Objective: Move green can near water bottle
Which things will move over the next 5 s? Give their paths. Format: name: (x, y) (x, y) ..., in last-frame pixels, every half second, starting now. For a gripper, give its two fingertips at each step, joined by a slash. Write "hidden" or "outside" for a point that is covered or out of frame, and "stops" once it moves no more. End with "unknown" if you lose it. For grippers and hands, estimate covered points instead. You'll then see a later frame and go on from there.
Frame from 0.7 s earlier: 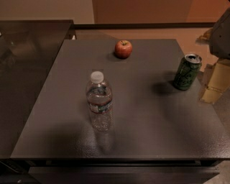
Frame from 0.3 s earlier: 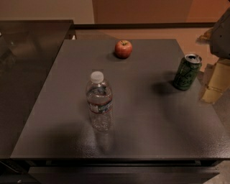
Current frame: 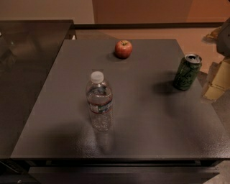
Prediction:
robot gripper: (205, 101)/(204, 40) (217, 79)/(221, 18) (225, 59)/(228, 5) outside (229, 53)/(229, 13) (221, 70)/(229, 31) (212, 77)/(229, 41) (203, 80)/(227, 46) (195, 81)/(219, 50) (187, 84)/(210, 55) (182, 80)/(199, 58)

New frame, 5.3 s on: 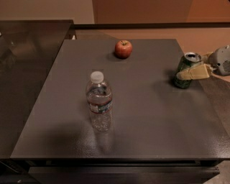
green soda can: (187, 70) (187, 69) (186, 68) (185, 68) (184, 69) (175, 69) (166, 70) (157, 73) (150, 79) (142, 89) (134, 94)
robot gripper: (178, 76)/(190, 61) (178, 75)/(188, 61) (177, 74)/(186, 62) (176, 74)/(185, 62) (175, 74)/(184, 63) (166, 77)/(175, 63) (158, 81)/(166, 64) (150, 85)/(157, 66) (145, 92)/(148, 72) (139, 101)/(138, 80) (132, 106)/(130, 85)

